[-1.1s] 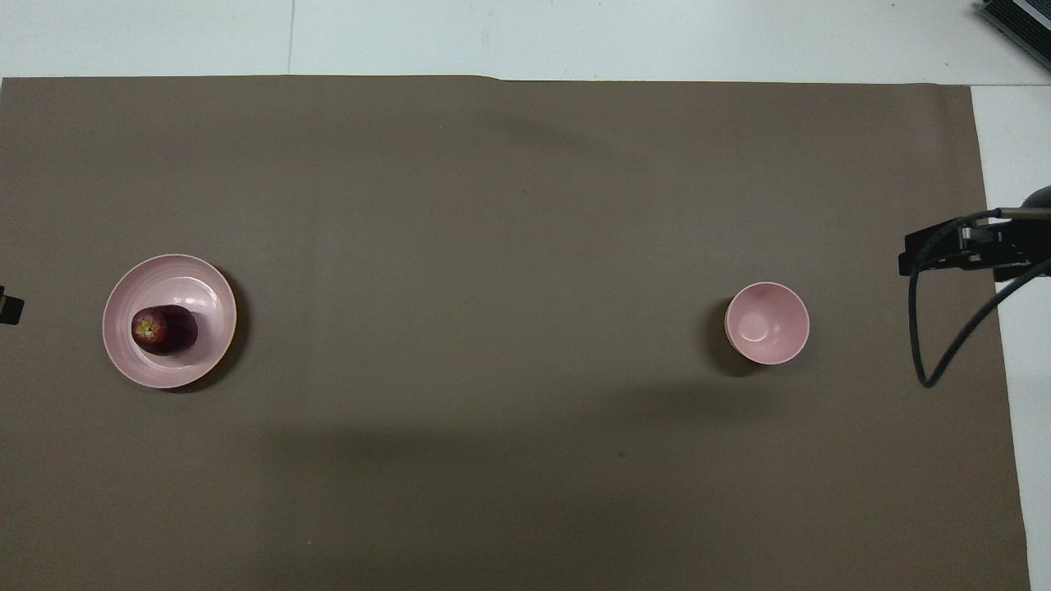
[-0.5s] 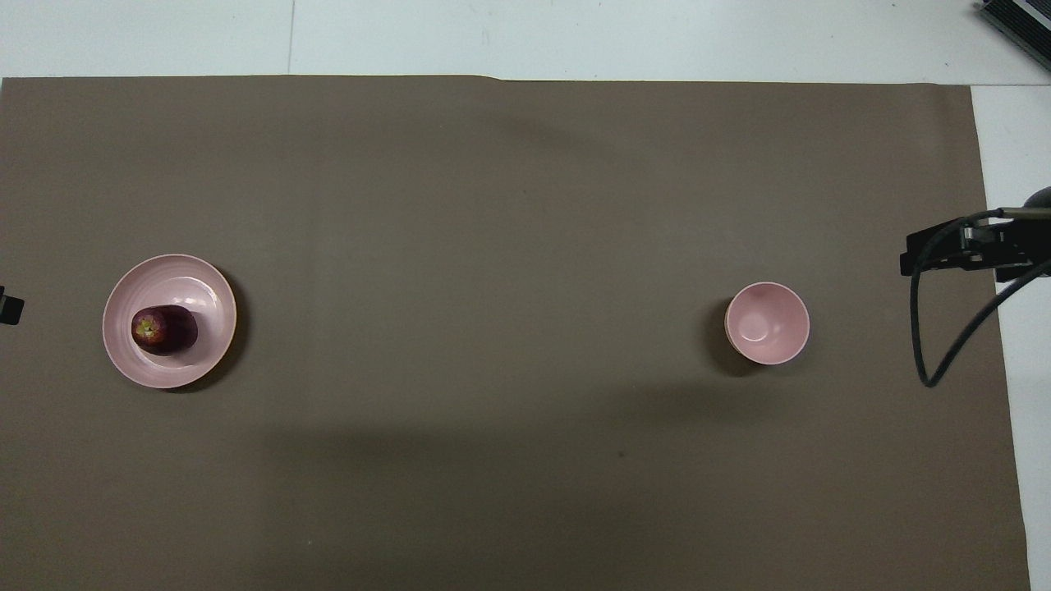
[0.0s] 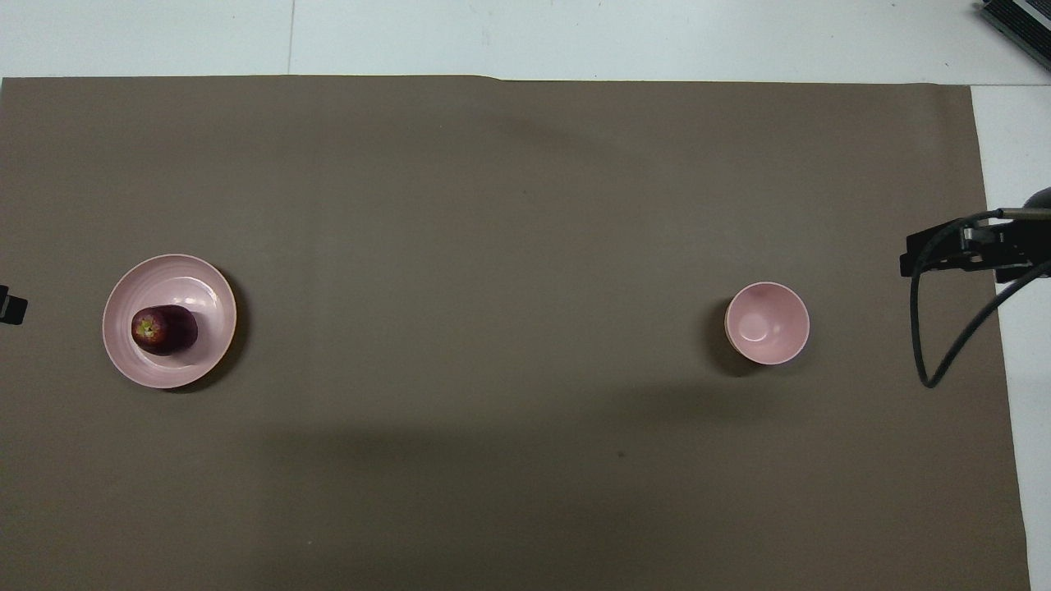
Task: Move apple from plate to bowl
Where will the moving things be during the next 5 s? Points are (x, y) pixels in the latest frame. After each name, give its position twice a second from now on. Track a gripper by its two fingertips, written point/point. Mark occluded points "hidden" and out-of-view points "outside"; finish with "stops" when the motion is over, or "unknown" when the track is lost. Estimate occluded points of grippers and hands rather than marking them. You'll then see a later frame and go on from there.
dark red apple: (164, 330) (164, 330) (164, 330) (164, 330) (164, 330) (164, 330) (163, 329) (162, 324) (184, 314) (286, 314) (426, 312)
robot's left gripper: outside (13, 312)/outside (61, 315)/outside (126, 322)/(50, 307) (143, 327)/(75, 316) (176, 326)/(113, 316) (167, 327)/(125, 321) (168, 319)/(127, 312) (226, 313)/(187, 311) (372, 303)/(336, 313) (455, 306)/(419, 320)
robot's right gripper: (997, 272)/(907, 266) (995, 275)/(905, 270) (978, 302)/(891, 296) (927, 321)/(849, 314) (825, 342)/(753, 323) (714, 351)/(653, 311) (639, 355)/(586, 305) (607, 359)/(556, 305) (577, 356)/(532, 298) (526, 354)/(491, 291) (502, 339)/(476, 275)

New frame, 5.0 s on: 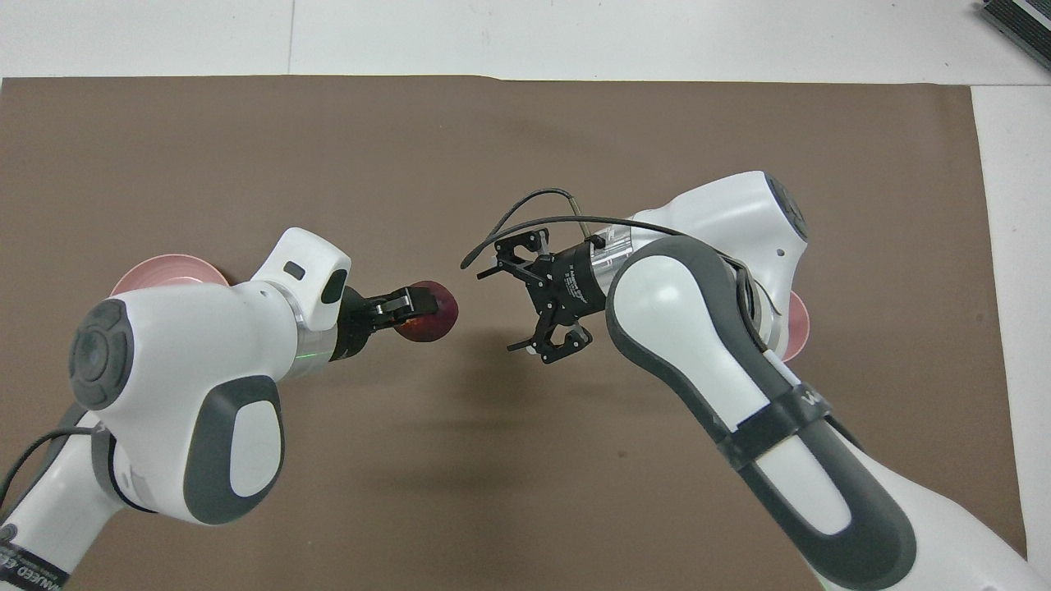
dark red apple: (425, 312) (471, 316) (472, 311) (475, 309) (507, 299) (578, 285) (640, 285) (724, 292) (766, 305) (762, 322) (760, 322)
robot's left gripper: (454, 305)/(418, 320) (476, 303)/(440, 319) (478, 303)/(442, 318) (495, 299)/(437, 322) (485, 315)/(426, 332) (436, 333)/(373, 338) (300, 305)/(231, 298) (138, 252)/(54, 242) (39, 249)/outside (53, 287)/outside (51, 294)/outside
robot's right gripper: (503, 339)/(477, 275) (489, 336)/(467, 281) (487, 330)/(469, 285) (486, 329)/(467, 284) (528, 311)/(504, 266) (618, 288)/(588, 251) (693, 276)/(655, 253) (759, 273)/(718, 266) (808, 308)/(768, 305) (810, 301)/(752, 296) (875, 274)/(805, 270)

